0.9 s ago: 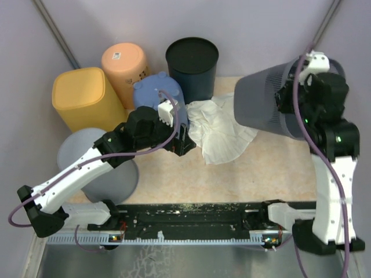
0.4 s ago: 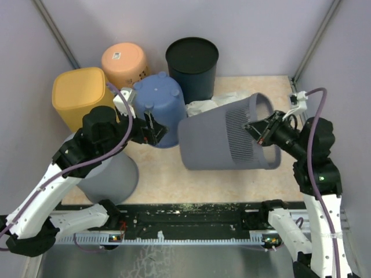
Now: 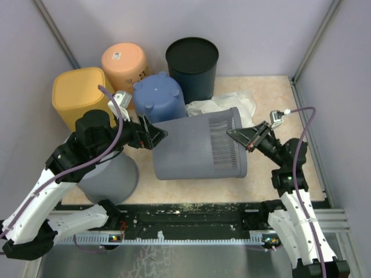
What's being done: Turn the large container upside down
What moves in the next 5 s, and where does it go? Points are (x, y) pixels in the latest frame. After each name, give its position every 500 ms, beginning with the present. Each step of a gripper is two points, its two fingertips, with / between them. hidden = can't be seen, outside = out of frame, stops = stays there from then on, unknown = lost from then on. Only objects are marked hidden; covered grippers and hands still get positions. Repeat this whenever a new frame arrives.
large gray slatted bin: (201, 146) (197, 152) (194, 151) (191, 151) (190, 146) (187, 145) (192, 150) (195, 155) stops
robot's left gripper: (149, 128)/(166, 131) (152, 136)/(169, 137) (158, 130)/(172, 133) (156, 128)/(171, 132) (162, 122)/(175, 127) (178, 121)/(186, 128) (195, 135)/(199, 141) (193, 137)/(199, 143) (157, 127)/(171, 139) (136, 123)/(156, 125) (133, 126)/(153, 127)
robot's right gripper: (228, 130)/(228, 130) (231, 139)/(231, 139) (232, 138)/(232, 138) (228, 138)/(228, 138) (229, 137)/(229, 137) (227, 141)/(224, 148) (228, 154)/(232, 167) (239, 141)/(250, 153) (262, 112)/(283, 117) (270, 114)/(293, 124) (267, 116)/(289, 125)

